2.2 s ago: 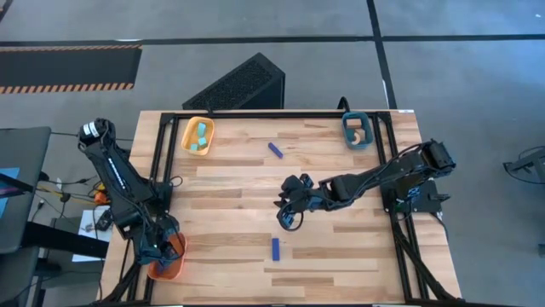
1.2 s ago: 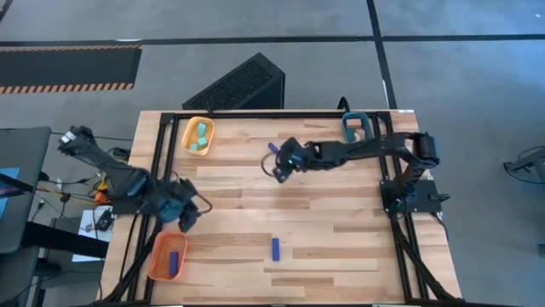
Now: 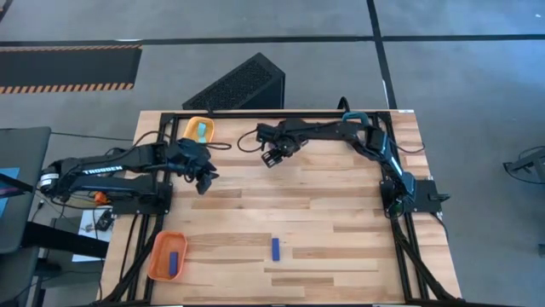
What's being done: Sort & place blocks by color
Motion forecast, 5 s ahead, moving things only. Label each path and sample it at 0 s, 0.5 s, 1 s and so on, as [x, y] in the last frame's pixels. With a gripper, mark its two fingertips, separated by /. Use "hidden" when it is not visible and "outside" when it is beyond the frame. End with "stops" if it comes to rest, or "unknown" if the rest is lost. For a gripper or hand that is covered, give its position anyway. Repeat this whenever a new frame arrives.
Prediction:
blue rectangular block: hidden hidden [275, 151] [274, 152] hidden [283, 159] stops
robot's left gripper: [216, 170]/[219, 175] [225, 162]/[228, 166] [226, 154]/[229, 158] [225, 154]/[227, 158] [220, 155]/[223, 159] [250, 154]/[251, 157] [256, 159]/[257, 163] [256, 158]/[258, 162] [258, 158]/[259, 162] [262, 163]/[262, 171] [273, 167]/[272, 176]
robot's right gripper: [278, 158]/[288, 152] [280, 155]/[288, 149] [281, 154]/[286, 150] [283, 156]/[283, 156] [278, 172]/[278, 172] [287, 175]/[287, 175] [293, 179]/[293, 179] [288, 181]/[288, 181] [286, 180]/[286, 180] [282, 180]/[282, 180] [276, 179]/[276, 179]

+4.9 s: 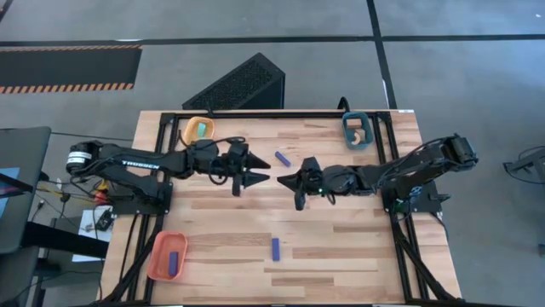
blue rectangular block: [283, 159] [283, 159] hidden hidden hidden hidden [285, 159] [282, 158] [278, 153] [276, 142] [274, 135]
robot's left gripper: [270, 167]/[270, 176] [271, 164]/[272, 174] [268, 164]/[270, 173] [265, 165]/[268, 174] [265, 163]/[268, 172] [258, 155]/[262, 164] [264, 155]/[267, 162] [267, 153]/[270, 159] [269, 151]/[272, 156] [264, 138]/[268, 142] [261, 136]/[264, 141]
robot's right gripper: [277, 179]/[277, 179] [286, 165]/[287, 164] [280, 164]/[285, 158] [283, 168]/[287, 164] [285, 170]/[287, 168] [284, 164]/[287, 161] [289, 169]/[292, 166] [287, 169]/[289, 166] [282, 162]/[284, 158] [279, 150]/[282, 146] [277, 144]/[280, 141]

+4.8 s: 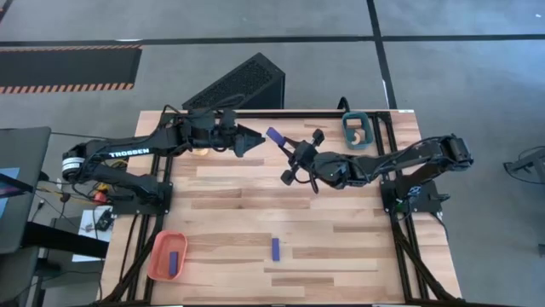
blue rectangular block: [276, 136] [271, 133] [261, 134] [255, 136] [252, 137] [253, 137] [247, 142] [231, 155] [209, 182] [189, 204] [173, 226]
robot's left gripper: [261, 134]/[265, 138] [258, 132]/[260, 139] [250, 127]/[252, 134] [248, 138]/[251, 144] [248, 138]/[251, 144] [248, 130]/[250, 134] [246, 138]/[246, 139] [231, 148]/[232, 149] [212, 178]/[213, 179] [192, 195]/[193, 196] [178, 222]/[178, 224]
robot's right gripper: [279, 145]/[282, 141] [275, 142]/[277, 138] [265, 143]/[267, 138] [254, 144]/[257, 139] [255, 144]/[258, 140] [258, 145]/[261, 141] [257, 147]/[260, 142] [257, 161]/[262, 153] [253, 177]/[257, 168] [256, 176]/[261, 171] [253, 207]/[257, 205]

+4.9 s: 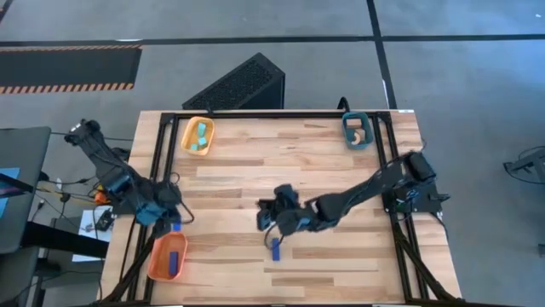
blue rectangular block: [176, 223] [162, 240] [162, 249] [165, 254] [172, 251] stops
blue rectangular block: [276, 249] [276, 249] hidden hidden hidden hidden [235, 250] [233, 250] [231, 251] [233, 243] [249, 214]
robot's left gripper: [181, 217]/[181, 219] [168, 234]/[168, 235] [158, 249]/[157, 250] [167, 250]/[168, 253] [176, 242]/[178, 252] [193, 225]/[194, 236] [204, 201]/[207, 211] [198, 174]/[202, 181] [200, 193]/[202, 201] [200, 205]/[201, 215] [205, 193]/[208, 204]
robot's right gripper: [256, 200]/[260, 197] [243, 227]/[247, 224] [250, 242]/[254, 240] [268, 251]/[275, 248] [270, 248]/[283, 243] [273, 251]/[281, 247] [271, 226]/[272, 225] [244, 221]/[245, 215] [234, 256]/[232, 240] [234, 251]/[234, 244] [253, 218]/[253, 215]

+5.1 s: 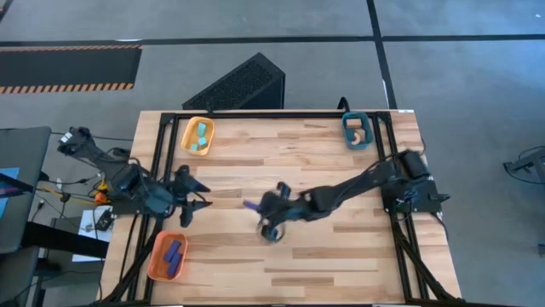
blue rectangular block: [254, 206] [259, 194] [260, 190] [228, 207] [197, 224] [177, 240] [170, 245] [173, 245] stops
robot's left gripper: [210, 191]/[212, 202] [245, 176]/[244, 188] [254, 183]/[251, 193] [255, 188]/[255, 189] [197, 222]/[196, 223] [170, 238]/[169, 239] [166, 243]/[166, 245] [167, 242]/[167, 247] [199, 204]/[200, 209] [237, 169]/[237, 169] [223, 134]/[223, 134]
robot's right gripper: [256, 213]/[257, 210] [261, 199]/[262, 197] [261, 195]/[262, 193] [261, 196]/[262, 192] [267, 202]/[273, 196] [272, 214]/[277, 210] [272, 212]/[276, 209] [274, 213]/[279, 210] [292, 188]/[293, 185] [295, 166]/[295, 166] [320, 152]/[320, 152]

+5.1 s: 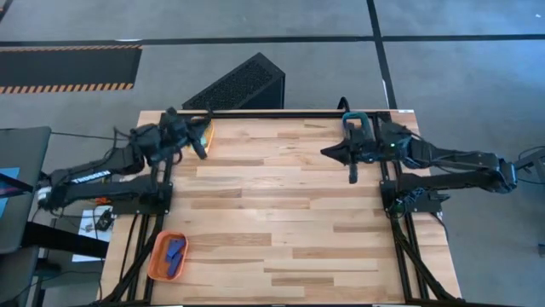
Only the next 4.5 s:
robot's left gripper: [213, 121]/[213, 121] [207, 124]/[207, 124] [202, 139]/[202, 139] [198, 154]/[198, 154] [201, 158]/[201, 158] [203, 155]/[203, 155] [208, 161]/[208, 161] [209, 159]/[209, 159] [211, 164]/[211, 164] [212, 165]/[212, 165]
robot's right gripper: [321, 151]/[321, 151] [331, 166]/[331, 166] [336, 170]/[336, 170] [347, 172]/[347, 172] [341, 177]/[341, 177] [340, 180]/[340, 180] [341, 182]/[341, 182] stops

